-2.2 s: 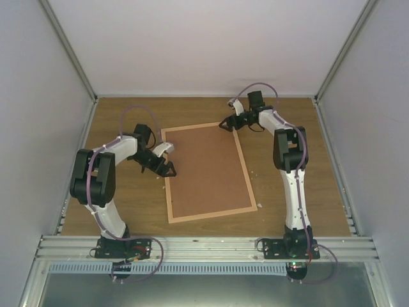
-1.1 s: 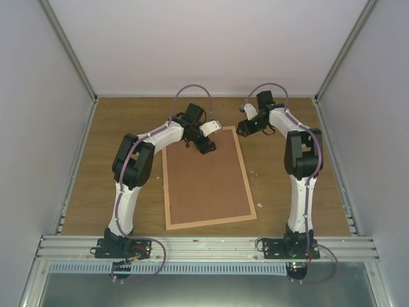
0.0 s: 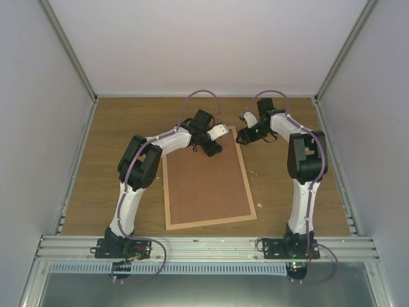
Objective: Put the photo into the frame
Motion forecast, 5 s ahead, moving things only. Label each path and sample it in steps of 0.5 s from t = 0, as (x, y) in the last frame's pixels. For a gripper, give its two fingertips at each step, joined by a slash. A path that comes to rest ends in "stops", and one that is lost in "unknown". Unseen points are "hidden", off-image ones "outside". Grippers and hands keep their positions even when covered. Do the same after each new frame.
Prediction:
robot's right gripper: (237, 142)/(247, 138) (236, 144)/(246, 140) (235, 143)/(245, 140) (235, 143)/(245, 140) (230, 144)/(240, 141) (229, 144)/(238, 141) (232, 146)/(243, 143) (235, 144)/(247, 142) (235, 144)/(248, 142) (234, 145)/(245, 143) (235, 139)/(248, 136)

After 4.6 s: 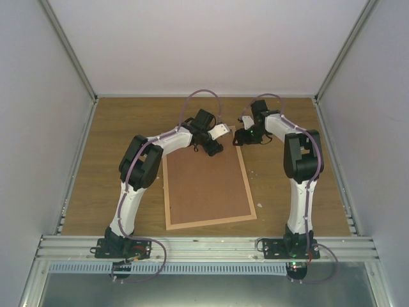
robot's left gripper: (213, 137)/(222, 151) (216, 128)/(226, 145) (192, 123)/(205, 140) (186, 146)/(196, 164) (182, 142)/(193, 159) (171, 142)/(185, 157) (147, 145)/(167, 148) (145, 149)/(166, 151) (147, 152)/(167, 154) (147, 150)/(168, 151) (156, 133)/(174, 141)
robot's right gripper: (233, 144)/(244, 143) (238, 132)/(253, 126) (243, 137)/(258, 121) (239, 196)/(239, 172) (243, 210)/(239, 187) (243, 210)/(237, 187) (235, 210)/(230, 187) (234, 210)/(230, 188) (233, 211)/(229, 188) (233, 211)/(229, 188) (223, 203)/(220, 180)

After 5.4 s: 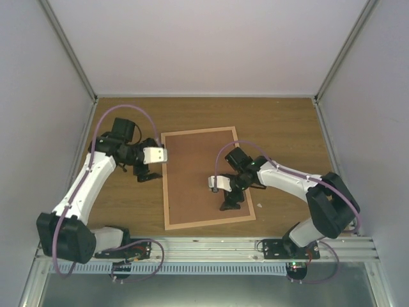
robot's left gripper: (160, 151)/(161, 176) (179, 185)/(159, 201) (191, 200)/(168, 209) stops
robot's right gripper: (221, 209)/(219, 189) (225, 209)/(225, 190) stops

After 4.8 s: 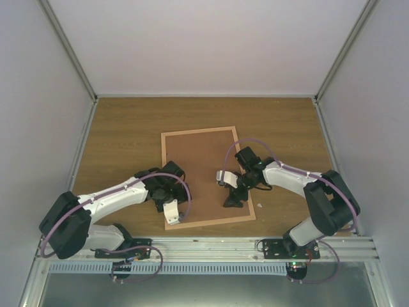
robot's left gripper: (190, 200)/(169, 208) (190, 200)/(170, 208) (193, 198)/(173, 207) (193, 180)/(177, 197) (167, 128)/(178, 147) (152, 135)/(168, 144) (153, 137)/(169, 144) (153, 136)/(169, 144) (152, 137)/(169, 145) (153, 144)/(171, 151) (157, 148)/(174, 153)
robot's right gripper: (225, 206)/(226, 187) (224, 206)/(226, 187) (224, 206)/(225, 187) (226, 202)/(228, 183) (235, 137)/(251, 125) (238, 138)/(256, 130) (235, 144)/(252, 135) (233, 145)/(250, 136) (232, 145)/(248, 137) (231, 149)/(245, 141) (237, 157)/(248, 153)

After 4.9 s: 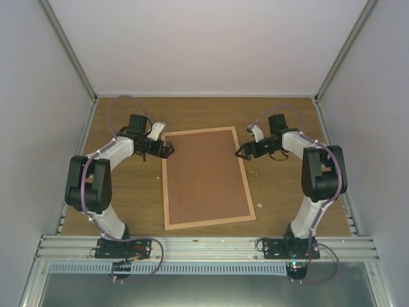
wooden picture frame: (204, 177) (205, 171) (207, 158) (208, 155) stops
robot's left gripper: (157, 145)/(174, 151) (165, 150)/(179, 150) (170, 128)/(185, 129) (204, 136)/(209, 151) (221, 186)/(220, 200) (222, 191)/(222, 203) (222, 193)/(222, 200) (223, 195)/(222, 199) (221, 194)/(222, 199) (224, 192)/(224, 196) (223, 190)/(223, 197)
robot's right gripper: (236, 154)/(248, 150) (236, 160)/(244, 159) (237, 140)/(246, 140) (252, 140)/(260, 140) (251, 149)/(259, 150) (250, 151)/(258, 152) (250, 152)/(257, 153) (250, 154)/(257, 155) (247, 157)/(254, 160) (245, 154)/(247, 161) (241, 157)/(241, 163)

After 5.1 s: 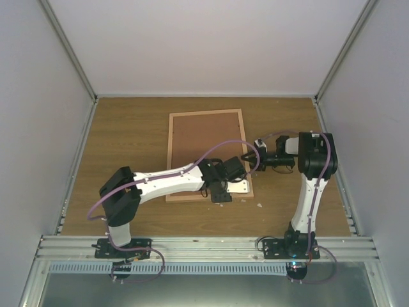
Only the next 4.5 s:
wooden picture frame: (208, 154) (213, 147) (217, 137) (221, 127) (224, 121) (219, 134) (213, 147) (210, 156) stops
robot's left gripper: (225, 182)/(226, 198) (214, 142)/(224, 167) (189, 117)/(205, 138) (172, 106)/(192, 122) (140, 99)/(163, 108) (109, 93)/(134, 95) (111, 99)/(135, 100) (110, 99)/(135, 101) (120, 108)/(142, 112) (156, 119)/(173, 128)
robot's right gripper: (242, 158)/(242, 162) (245, 145)/(247, 148) (252, 127)/(255, 129) (261, 100)/(266, 100) (234, 102)/(239, 96) (221, 125)/(223, 118) (207, 168)/(208, 162) (201, 194)/(201, 176) (204, 152)/(214, 129) (221, 184)/(226, 161)

